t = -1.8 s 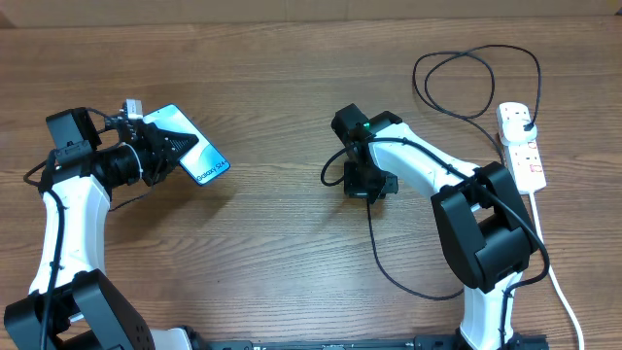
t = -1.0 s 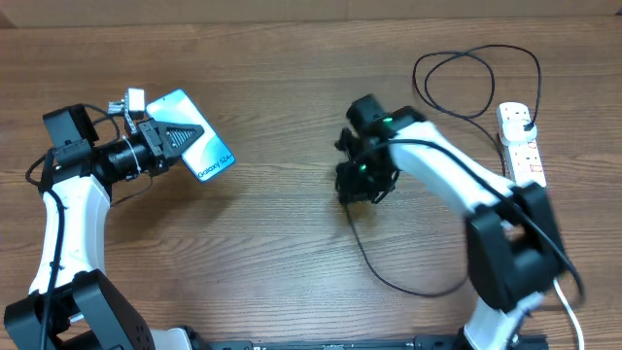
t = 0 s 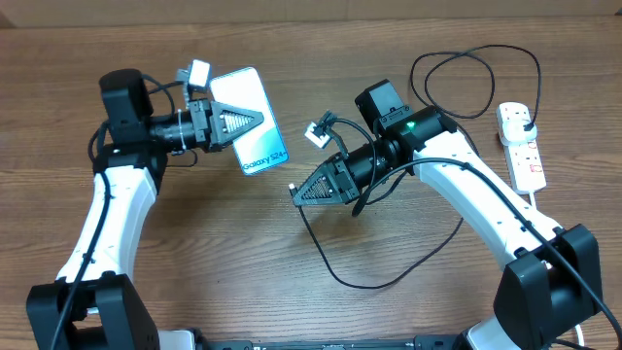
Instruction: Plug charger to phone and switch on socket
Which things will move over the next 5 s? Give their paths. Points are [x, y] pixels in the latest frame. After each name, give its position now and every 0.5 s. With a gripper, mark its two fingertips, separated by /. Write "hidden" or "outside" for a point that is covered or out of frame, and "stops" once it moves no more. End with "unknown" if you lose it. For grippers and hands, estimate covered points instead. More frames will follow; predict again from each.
Galaxy S24+ smartphone: [249, 121] [262, 123] [270, 124] [273, 123] [272, 123] [271, 122] [271, 122] [271, 121] stops
robot's left gripper: [263, 118]/[263, 118] [272, 119]/[272, 119] [284, 123]/[284, 123] [285, 121]/[285, 121] [285, 121]/[285, 121] [284, 121]/[284, 121] [284, 120]/[284, 120] [284, 118]/[284, 118] stops
robot's right gripper: [297, 201]/[297, 201] [295, 198]/[295, 198] [294, 196]/[294, 196] [292, 192]/[292, 192] [291, 191]/[291, 191] [292, 190]/[292, 190] [293, 188]/[293, 188] [293, 187]/[293, 187] [292, 185]/[292, 185] stops

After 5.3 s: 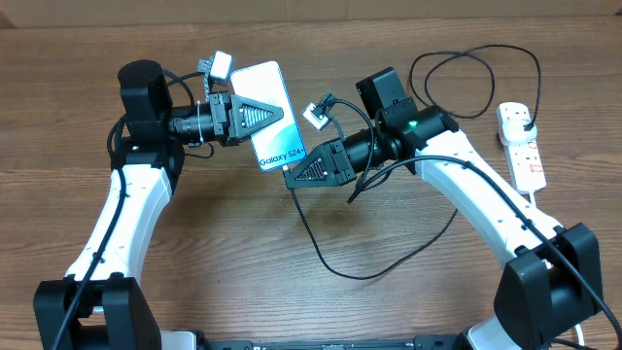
Galaxy S24+ smartphone: [268, 116] [268, 116] [266, 116] [267, 116] [269, 116] [269, 115] [268, 115] [267, 111] [266, 104] [265, 98] [283, 116]
robot's left gripper: [282, 114]/[282, 114] [281, 113]/[281, 113] [279, 112]/[279, 112] [279, 112]/[279, 112] [281, 113]/[281, 112] [281, 112]/[281, 112] [281, 113]/[281, 113] [281, 111]/[281, 110] [281, 104]/[281, 104] [281, 97]/[281, 97] [312, 133]/[312, 133]
robot's right gripper: [290, 181]/[290, 181] [290, 181]/[290, 181] [291, 180]/[291, 180] [291, 180]/[291, 180] [291, 180]/[291, 180] [291, 179]/[291, 179] [292, 178]/[292, 178] [291, 173]/[291, 173] [290, 165]/[290, 165] [290, 155]/[290, 155] [290, 142]/[293, 140]

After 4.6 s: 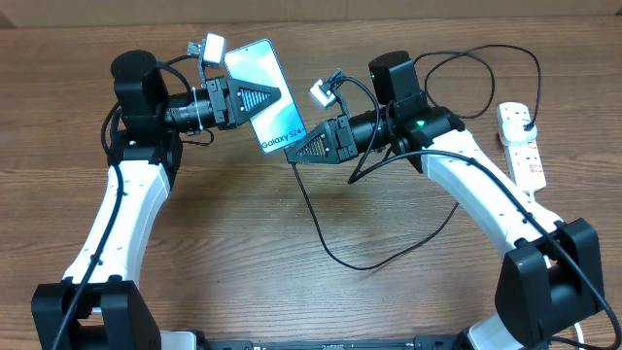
Galaxy S24+ smartphone: [265, 96] [288, 121] [296, 132] [296, 133] [303, 136] [316, 140] [321, 150] [314, 160] [305, 166] stops
black charger cable: [426, 146] [428, 151] [430, 154] [430, 155] [431, 156] stops
robot's left gripper: [281, 97]/[281, 96] [310, 133]/[310, 133] [309, 125]/[309, 125] [308, 133]/[309, 133] [298, 124]/[311, 119] [254, 151]/[282, 132] [212, 165]/[250, 144] stops
robot's right gripper: [290, 154]/[290, 154] [290, 143]/[294, 142] [297, 161]/[300, 160] [297, 159]/[298, 159] [302, 159]/[302, 159] [321, 157]/[321, 157] [319, 167]/[319, 167] [313, 181]/[313, 181] [304, 184]/[304, 184] [302, 181]/[303, 181] [302, 182]/[308, 183]

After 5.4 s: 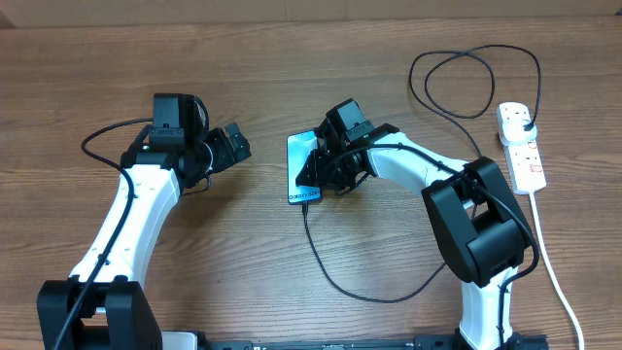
robot's right gripper: [301, 182]/[312, 183] [298, 180]/[315, 182] [295, 177]/[318, 181] [298, 173]/[323, 179] [299, 169]/[329, 178] [309, 164]/[345, 177] [308, 162]/[347, 176] [308, 162]/[346, 176] [313, 165]/[345, 177] [334, 175]/[334, 175] [351, 183]/[351, 183]

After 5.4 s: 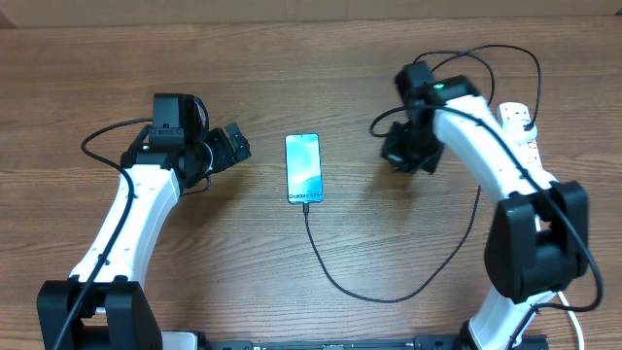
robot's right gripper: [400, 168]/[400, 168] [497, 151]/[507, 161] [552, 141]/[581, 181] [550, 145]/[578, 181] [541, 145]/[570, 180] [536, 146]/[567, 180] [534, 147]/[566, 180] [533, 148]/[565, 181] [528, 150]/[560, 183] [524, 156]/[555, 187] [520, 146]/[555, 177]

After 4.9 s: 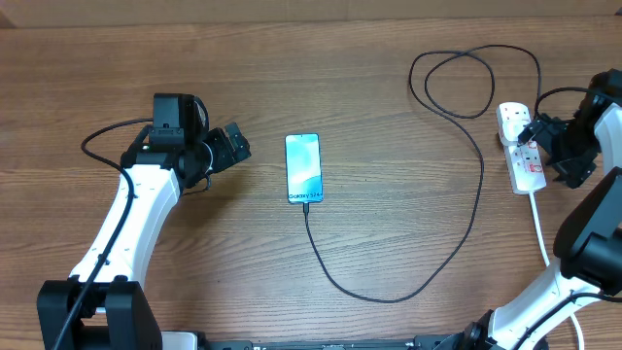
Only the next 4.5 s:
robot's left gripper: [208, 165]/[246, 144] [208, 165]/[246, 144] [208, 165]/[246, 144] [208, 165]/[246, 144] [208, 165]/[246, 144] [208, 165]/[246, 144] [202, 154]/[242, 133] [195, 167]/[236, 146] [191, 209]/[231, 189] [200, 211]/[237, 196]

